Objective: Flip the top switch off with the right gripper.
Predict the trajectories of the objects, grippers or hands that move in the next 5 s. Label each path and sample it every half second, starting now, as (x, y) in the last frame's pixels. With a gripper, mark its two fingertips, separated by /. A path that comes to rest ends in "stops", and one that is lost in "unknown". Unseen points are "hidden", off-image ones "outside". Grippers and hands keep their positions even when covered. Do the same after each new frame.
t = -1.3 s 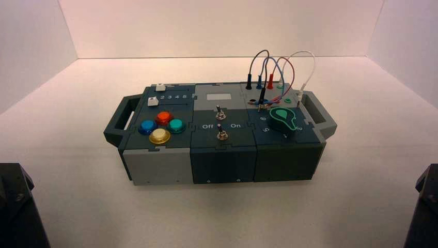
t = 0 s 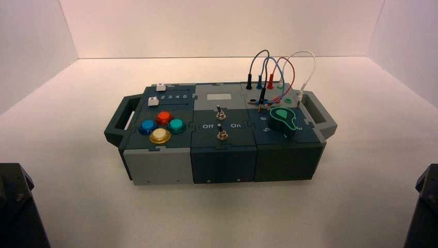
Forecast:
left gripper: outside outside (115, 9)/(117, 8) (121, 44)/(124, 43) (127, 83)/(130, 82) (127, 103)/(130, 102) (127, 122)/(129, 121) (128, 120)/(131, 119) (130, 118)/(133, 118) stops
right gripper: outside outside outside outside outside outside (262, 37)/(265, 40) (238, 58)/(241, 61) (214, 80)/(217, 81) (200, 97)/(203, 99) (203, 108)/(206, 109)

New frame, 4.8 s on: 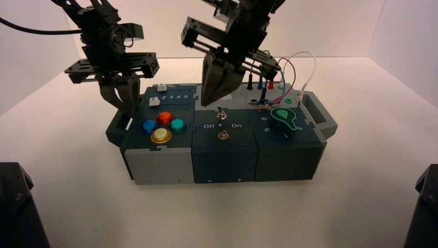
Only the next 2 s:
right gripper: (201, 105)/(205, 106) (205, 112)/(208, 113) (209, 110)/(211, 112) (213, 109)/(216, 110) (216, 108)/(219, 109)

